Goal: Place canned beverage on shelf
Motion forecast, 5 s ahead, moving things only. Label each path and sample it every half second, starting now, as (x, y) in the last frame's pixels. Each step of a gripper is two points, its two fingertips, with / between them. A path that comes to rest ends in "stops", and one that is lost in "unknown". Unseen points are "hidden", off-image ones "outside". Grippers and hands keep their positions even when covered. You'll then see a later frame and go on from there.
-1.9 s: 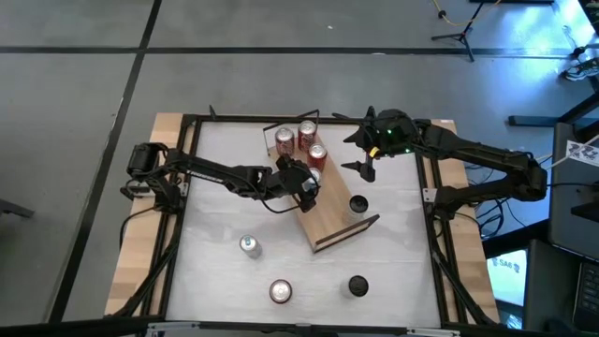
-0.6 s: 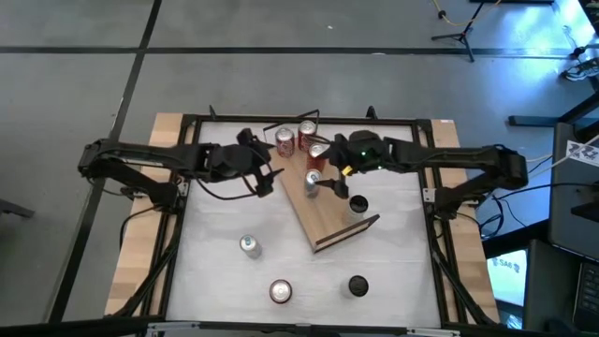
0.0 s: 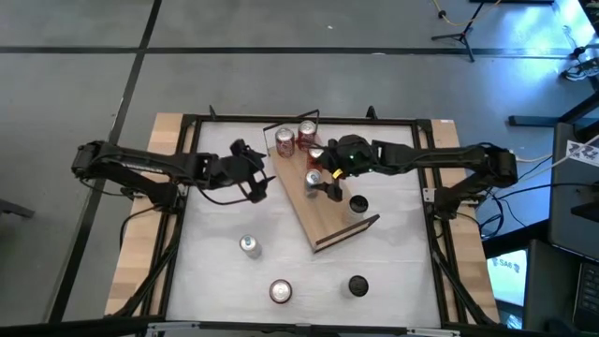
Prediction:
slim silver can: (312, 183) (312, 183) (312, 183) (312, 186) (325, 183) (329, 183) (331, 183) stops
robot's right gripper: (310, 187)/(312, 165) (309, 189)/(311, 167) (310, 187)/(311, 170) (310, 188)/(310, 174) (322, 187)/(322, 173) (332, 186)/(332, 171) stops

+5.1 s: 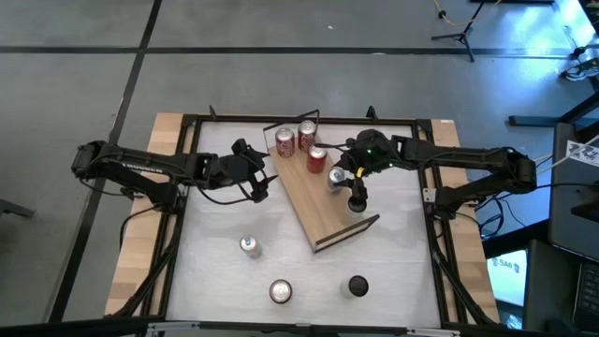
robot's left gripper: (270, 155)/(278, 175) (269, 155)/(278, 175) (270, 155)/(278, 175) (270, 155)/(278, 175) (270, 155)/(278, 175) (270, 155)/(278, 175) (270, 155)/(278, 175) (270, 155)/(278, 175) (272, 160)/(279, 180) (281, 174)/(283, 196) (278, 201)/(276, 225)
robot's right gripper: (334, 183)/(333, 169) (335, 183)/(335, 169) (334, 182)/(333, 168) (330, 184)/(329, 170) (329, 186)/(328, 172) (329, 184)/(329, 170) (330, 185)/(329, 169) (330, 186)/(329, 168) (330, 180)/(329, 161) stops

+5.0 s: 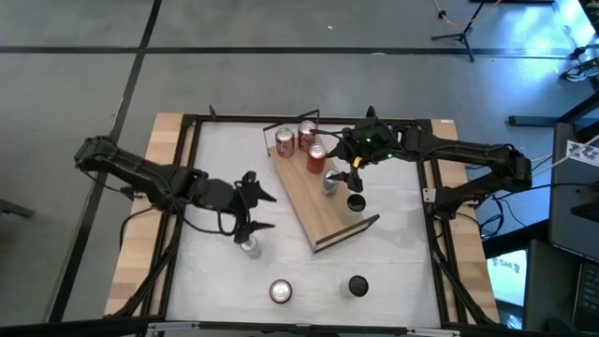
robot's left gripper: (278, 201)/(276, 225) (262, 222)/(261, 244) (279, 250)/(274, 274) (286, 274)/(282, 300) (285, 282)/(281, 308) (285, 284)/(280, 310) (287, 281)/(282, 307) (287, 282)/(282, 307) (288, 286)/(283, 311) (289, 284)/(284, 310) (284, 278)/(280, 303)

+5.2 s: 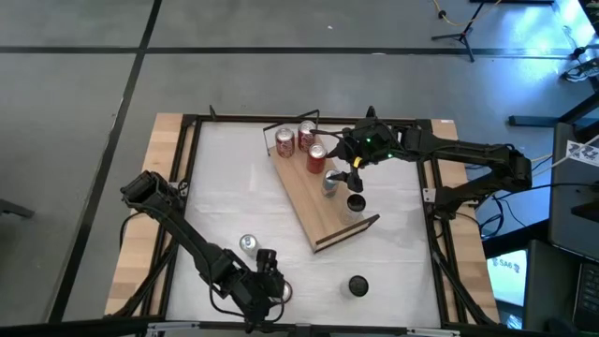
red soda can: (281, 291) (282, 292) (283, 293) (283, 293) (284, 292) (286, 279) (289, 263) (292, 247) (294, 198) (292, 162) (294, 162)
robot's left gripper: (283, 276)/(279, 302) (282, 279)/(278, 304) (283, 282)/(278, 305) (285, 282)/(281, 307) (286, 281)/(282, 305) (289, 278)/(286, 298) (293, 270)/(292, 290) (291, 245)/(292, 265) (289, 187)/(297, 204) (284, 155)/(297, 166) (285, 157)/(298, 166)

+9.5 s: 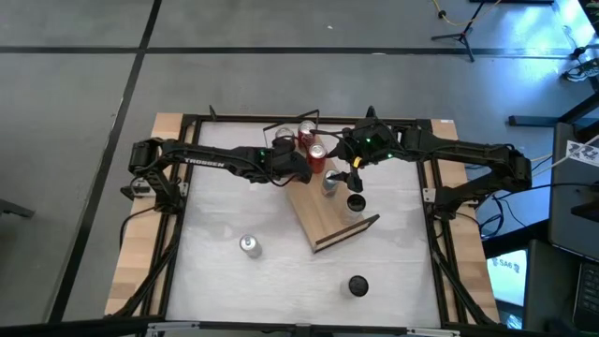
robot's left gripper: (288, 156)/(306, 163) (287, 155)/(305, 163) (279, 161)/(296, 173) (264, 201)/(273, 219) (263, 209)/(262, 233) (262, 222)/(252, 246) (260, 235)/(246, 256) (256, 235)/(241, 254) (258, 232)/(244, 251) stops
robot's right gripper: (328, 178)/(327, 158) (328, 178)/(327, 158) (328, 178)/(327, 158) (328, 178)/(327, 158) (332, 180)/(329, 159) (348, 204)/(340, 182) (352, 234)/(347, 210) (360, 245)/(359, 222) (356, 249)/(355, 226) stops

